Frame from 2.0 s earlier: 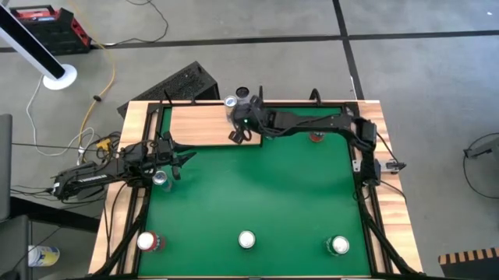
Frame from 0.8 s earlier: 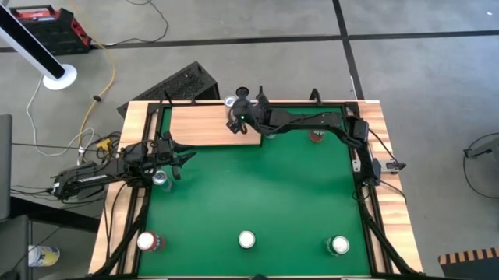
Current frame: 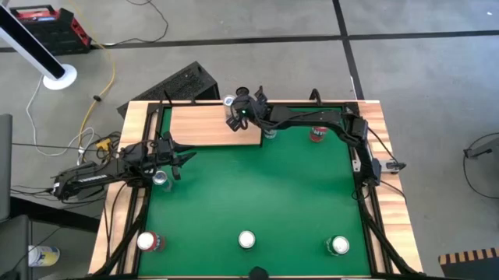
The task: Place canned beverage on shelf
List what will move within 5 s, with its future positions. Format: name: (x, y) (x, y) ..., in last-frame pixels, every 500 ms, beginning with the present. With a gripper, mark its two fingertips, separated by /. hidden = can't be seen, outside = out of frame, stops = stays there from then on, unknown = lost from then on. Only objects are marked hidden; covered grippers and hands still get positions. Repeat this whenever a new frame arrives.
robot's left gripper: (194, 147)/(196, 152) (194, 147)/(196, 152) (194, 147)/(196, 152) (194, 147)/(196, 152) (194, 147)/(196, 152) (194, 147)/(196, 152) (192, 142)/(194, 146) (199, 116)/(202, 121) (219, 86)/(224, 98) (228, 91)/(230, 106) (230, 89)/(232, 104)
robot's right gripper: (237, 106)/(237, 106) (238, 105)/(238, 105) (236, 105)/(236, 105) (236, 109)/(236, 109) (225, 96)/(226, 94) (244, 97)/(246, 86) (274, 109)/(276, 97) (282, 107)/(284, 94) (284, 111)/(286, 98) stops

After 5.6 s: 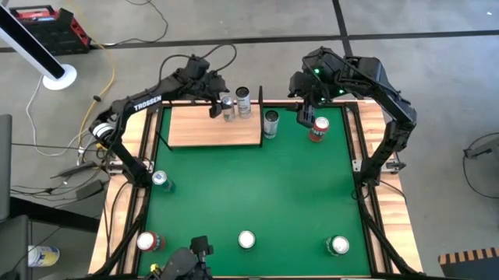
robot's left gripper: (230, 91)/(232, 105) (230, 92)/(233, 106) (227, 94)/(231, 103) (221, 93)/(227, 101) (216, 93)/(225, 99) (216, 89)/(226, 93) (218, 91)/(228, 94) (215, 94)/(226, 96) (217, 95)/(227, 98) stops

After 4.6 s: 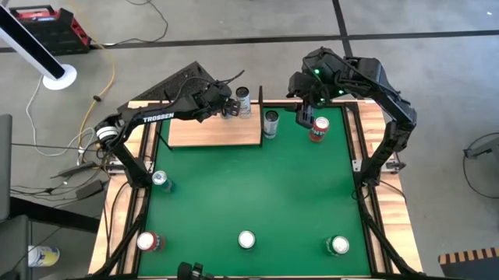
robot's left gripper: (219, 96)/(231, 100) (219, 92)/(231, 96) (213, 85)/(225, 92) (197, 120)/(205, 133) (187, 147)/(189, 161) stops
robot's right gripper: (285, 110)/(287, 97) (285, 109)/(287, 97) (286, 110)/(288, 98) (291, 128)/(292, 116) (295, 140)/(299, 130) (313, 126)/(321, 119) (317, 118)/(330, 112) (316, 118)/(330, 112) (315, 120)/(329, 115) (315, 125)/(329, 121) (314, 128)/(327, 123)

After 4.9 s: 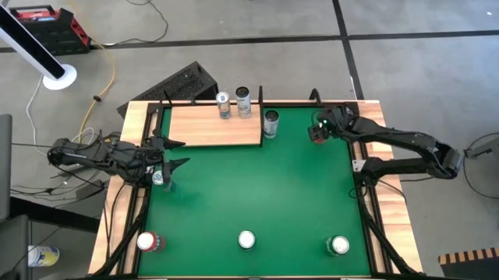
red soda can: (320, 131) (309, 133) (291, 135) (243, 131) (220, 126) stops
robot's left gripper: (187, 144)/(190, 158) (187, 147)/(190, 160) (188, 152)/(189, 166) (188, 153)/(189, 167) (188, 151)/(190, 165) (187, 149)/(190, 162) (187, 149)/(190, 162) (187, 149)/(190, 162) (186, 144)/(191, 157) (213, 134)/(218, 146) (236, 138)/(236, 138)
robot's right gripper: (314, 127)/(328, 123) (307, 128)/(320, 123) (292, 133)/(302, 123) (241, 135)/(248, 119) (207, 123)/(212, 109) (215, 127)/(219, 114) (215, 129)/(219, 116) (214, 130)/(219, 114) (214, 120)/(219, 103) (243, 106)/(249, 87) (263, 105)/(271, 86)

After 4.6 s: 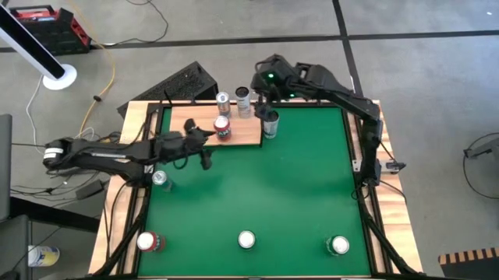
red soda can: (222, 128) (222, 128) (223, 128) (221, 124) (219, 120) (218, 118) stops
robot's left gripper: (218, 132)/(222, 143) (241, 139)/(241, 139) (239, 130)/(239, 130) (231, 125)/(231, 125) (232, 121)/(232, 121) (229, 116)/(229, 116) (229, 116)/(229, 116) (225, 125)/(225, 125) (202, 132)/(202, 132) (202, 136)/(202, 136) (196, 134)/(196, 134)
robot's right gripper: (251, 105)/(258, 86) (264, 104)/(272, 85) (271, 102)/(279, 83) (270, 102)/(279, 83) (270, 102)/(278, 83) (269, 103)/(277, 84) (268, 102)/(277, 83) (263, 105)/(271, 86) (271, 116)/(279, 101) (253, 137)/(255, 118) (230, 146)/(231, 131)

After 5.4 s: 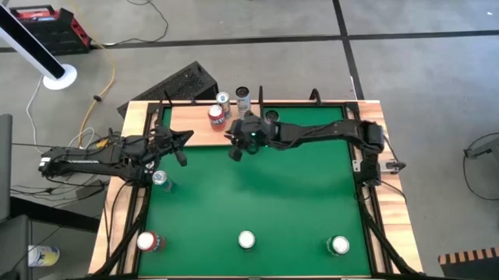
robot's left gripper: (193, 131)/(193, 131) (193, 132)/(193, 132) (193, 131)/(193, 131) (193, 131)/(193, 131) (192, 129)/(192, 129) (194, 132)/(194, 132) (194, 133)/(194, 133) (194, 133)/(194, 133) (193, 134)/(193, 134) (213, 131)/(213, 131) (233, 127)/(233, 127)
robot's right gripper: (225, 133)/(227, 130) (225, 122)/(225, 122) (228, 120)/(228, 120) (228, 117)/(228, 117) (228, 115)/(228, 115) (227, 122)/(227, 122) (224, 116)/(224, 116) (220, 114)/(220, 114) (220, 116)/(220, 116) (246, 105)/(246, 105) (295, 97)/(295, 96)

